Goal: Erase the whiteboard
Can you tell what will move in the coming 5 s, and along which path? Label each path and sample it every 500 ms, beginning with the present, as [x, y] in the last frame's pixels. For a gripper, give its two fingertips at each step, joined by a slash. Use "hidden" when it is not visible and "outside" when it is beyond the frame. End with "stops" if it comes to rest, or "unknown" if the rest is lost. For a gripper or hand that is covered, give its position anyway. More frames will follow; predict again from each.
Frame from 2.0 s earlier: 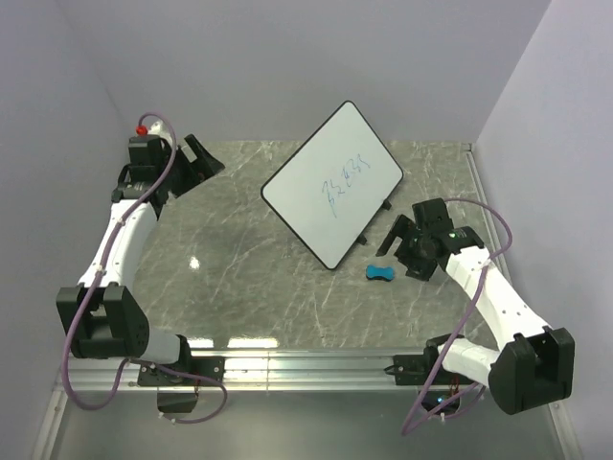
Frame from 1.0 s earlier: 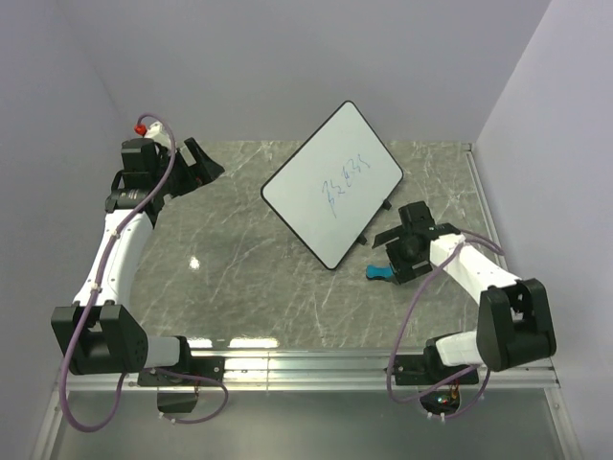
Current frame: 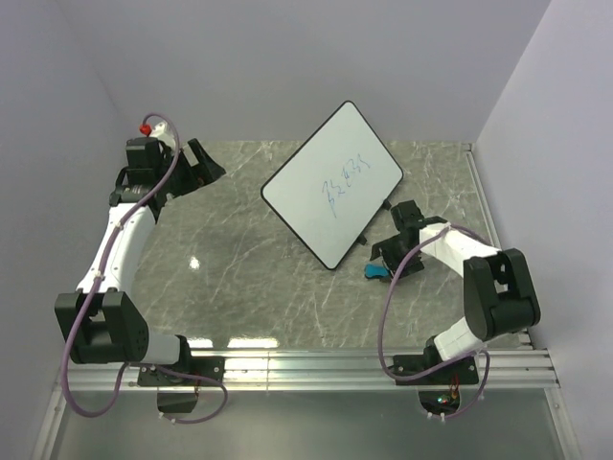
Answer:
blue bone-shaped eraser: [378, 272] [376, 263] [381, 241] [397, 237] [383, 205] [358, 155] [351, 162] [337, 175] [327, 205] [363, 161] [358, 176]
robot's left gripper: [197, 182]/[223, 170] [204, 180]/[229, 169] [259, 152]/[273, 147] [295, 160]/[302, 156] [299, 155]/[300, 154] [309, 165]/[311, 164] [307, 166]/[309, 166] stops
robot's right gripper: [373, 260]/[382, 279] [374, 266]/[378, 273] [381, 235]/[385, 242] [398, 237]/[403, 244] [377, 195]/[381, 201] [359, 151]/[361, 158] [365, 154]/[367, 161] [327, 174]/[331, 181] [324, 204]/[328, 210] [360, 156]/[362, 163] [357, 170]/[359, 177]

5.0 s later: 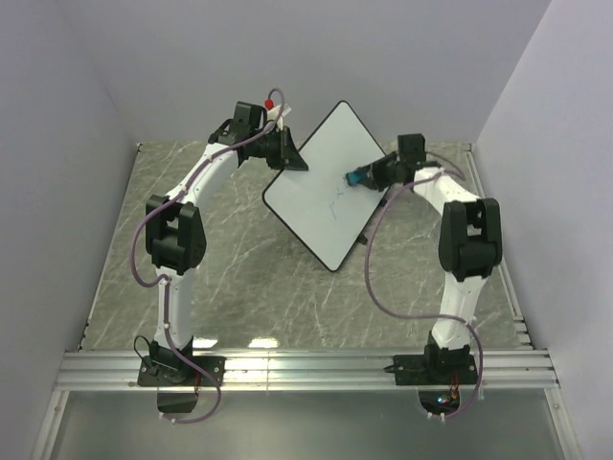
blue bone-shaped eraser: [357, 177] [339, 212] [346, 164] [360, 159] [344, 193] [341, 176] [345, 177] [350, 177] [345, 175] [343, 174] [337, 184]
robot's right gripper: [354, 175]/[356, 181] [335, 218]/[338, 225] [347, 155]/[349, 162] [360, 149]/[361, 156] [339, 193]/[339, 200] [345, 162]/[345, 169] [370, 189]/[371, 196] [359, 183]/[360, 190] [312, 177]/[314, 185] [329, 186]/[330, 193] [338, 176]/[341, 183]

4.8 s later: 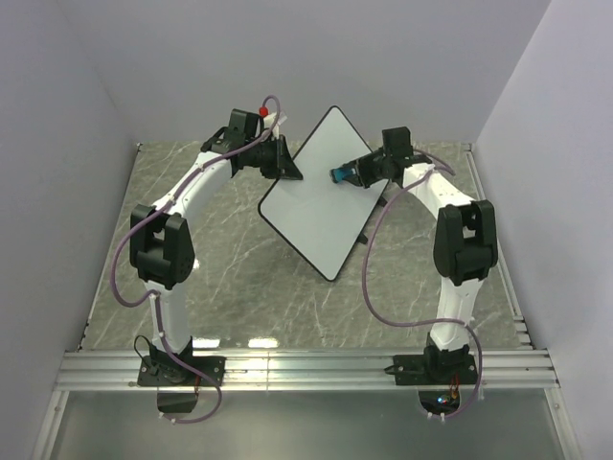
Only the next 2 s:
blue bone-shaped eraser: [342, 173] [328, 205] [354, 222] [367, 258] [371, 266]
robot's left gripper: [301, 178]/[302, 178] [300, 179]/[301, 179] [301, 187]/[309, 187] [293, 188]/[317, 189] [272, 166]/[301, 166]
robot's right gripper: [340, 171]/[342, 178] [325, 203]/[328, 210] [349, 220]/[354, 226] [372, 254]/[395, 270] [377, 233]/[403, 248]

